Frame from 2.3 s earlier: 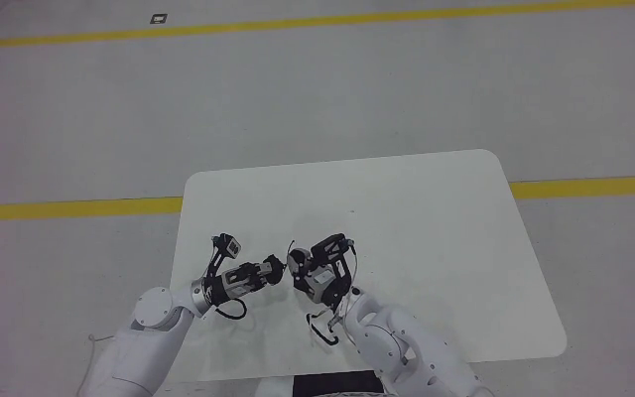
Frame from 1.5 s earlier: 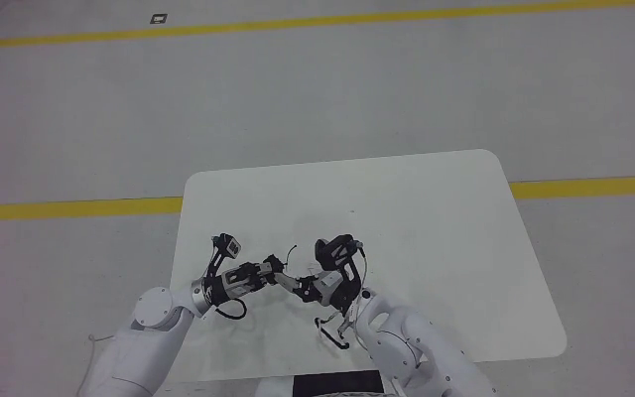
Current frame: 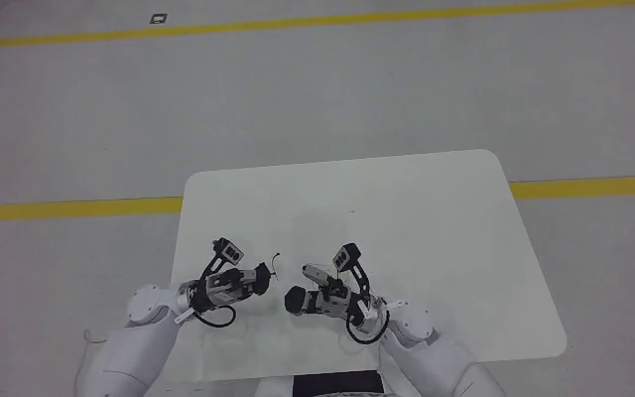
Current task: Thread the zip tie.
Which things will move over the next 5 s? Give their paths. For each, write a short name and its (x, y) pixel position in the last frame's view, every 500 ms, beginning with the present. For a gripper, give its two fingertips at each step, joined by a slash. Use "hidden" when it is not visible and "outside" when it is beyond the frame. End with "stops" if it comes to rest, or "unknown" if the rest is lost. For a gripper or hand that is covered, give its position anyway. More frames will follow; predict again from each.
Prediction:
robot's right gripper: (301, 265)/(278, 298) (298, 258)/(274, 298) (282, 265)/(268, 289) (277, 269)/(265, 289) (274, 270)/(265, 283) (271, 274)/(270, 274) (277, 270)/(277, 271) (279, 268)/(274, 275) (275, 272)/(268, 283) (272, 268)/(265, 280) (272, 271)/(272, 271)

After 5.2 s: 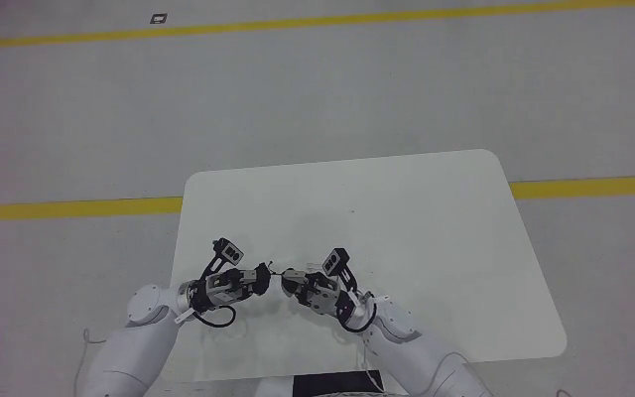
black zip tie: (274, 272) (278, 272) (282, 272) (286, 272) (287, 271) (288, 270) (289, 270) (290, 270) (292, 272) stops
robot's right gripper: (275, 271)/(275, 271) (280, 270)/(280, 271) (288, 269)/(288, 269) (292, 268)/(292, 268) (295, 266)/(295, 267) (297, 265)/(297, 265) (299, 264)/(299, 264) (302, 263)/(302, 264) (309, 258)/(309, 259) (333, 242)/(305, 271) (306, 262)/(313, 267)

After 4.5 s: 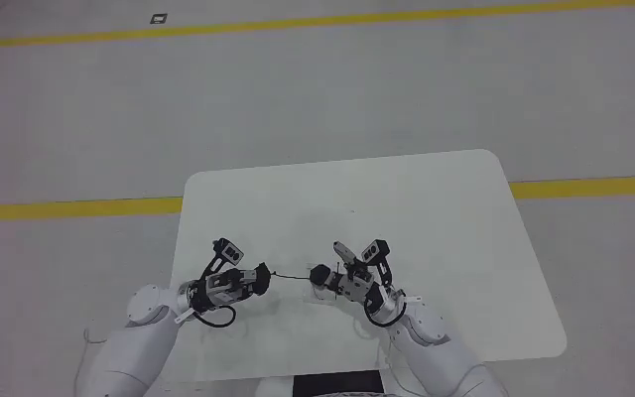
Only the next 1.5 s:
black zip tie: (291, 277) (291, 277) (283, 268) (277, 260)
robot's left gripper: (264, 271)/(263, 271) (264, 271)/(263, 271) (261, 263)/(261, 262) (246, 252)/(245, 252)
robot's right gripper: (333, 242)/(305, 271) (306, 262)/(313, 267) (317, 251)/(322, 254) (333, 245)/(335, 251)

